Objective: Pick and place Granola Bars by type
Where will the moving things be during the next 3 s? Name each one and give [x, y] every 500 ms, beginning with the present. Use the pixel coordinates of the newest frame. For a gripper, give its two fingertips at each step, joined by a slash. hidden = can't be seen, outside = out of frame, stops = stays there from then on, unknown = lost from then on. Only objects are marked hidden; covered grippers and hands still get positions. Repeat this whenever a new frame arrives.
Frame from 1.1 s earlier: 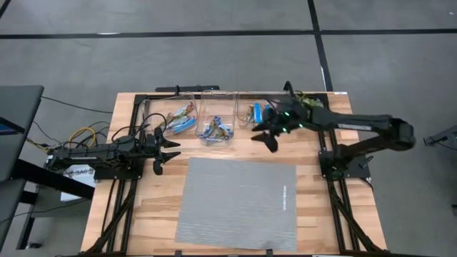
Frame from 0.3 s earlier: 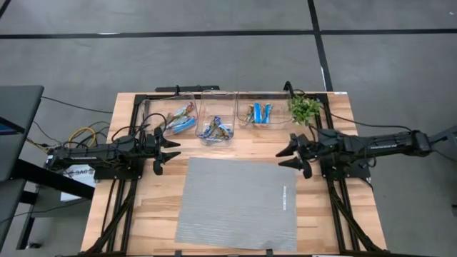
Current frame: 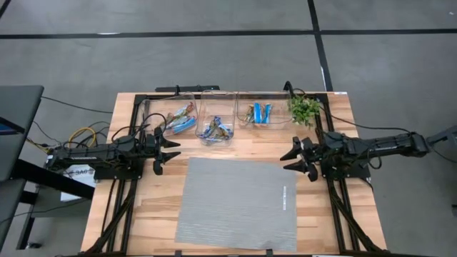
robot's right gripper: [283, 167]/[280, 160] [290, 175]/[285, 168] [287, 165]/[284, 158] stops

